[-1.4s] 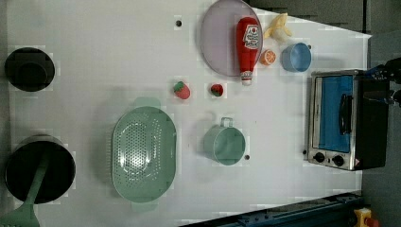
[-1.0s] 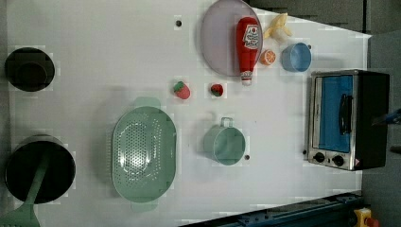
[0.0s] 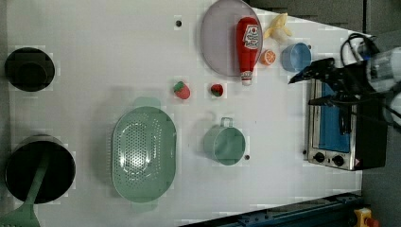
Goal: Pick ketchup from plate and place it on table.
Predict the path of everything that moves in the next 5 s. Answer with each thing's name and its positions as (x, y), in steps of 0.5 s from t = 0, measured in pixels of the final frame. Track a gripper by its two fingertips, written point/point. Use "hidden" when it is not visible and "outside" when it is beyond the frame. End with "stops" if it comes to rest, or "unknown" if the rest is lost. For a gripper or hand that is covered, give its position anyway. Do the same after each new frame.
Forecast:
red ketchup bottle: (249, 48) (249, 48) (249, 48) (248, 47) (245, 45) (247, 41) (259, 41) (300, 43) (337, 59) (310, 97) (272, 119)
black robot gripper: (288, 83)/(308, 103) (266, 75)/(286, 86) (252, 63)/(270, 71) (234, 55)/(247, 60) (228, 49)/(237, 52) (233, 45)/(240, 48) (245, 44)/(252, 48) (284, 46)/(290, 50) (319, 61)/(325, 65) (294, 99)/(301, 102) (262, 121)/(269, 123)

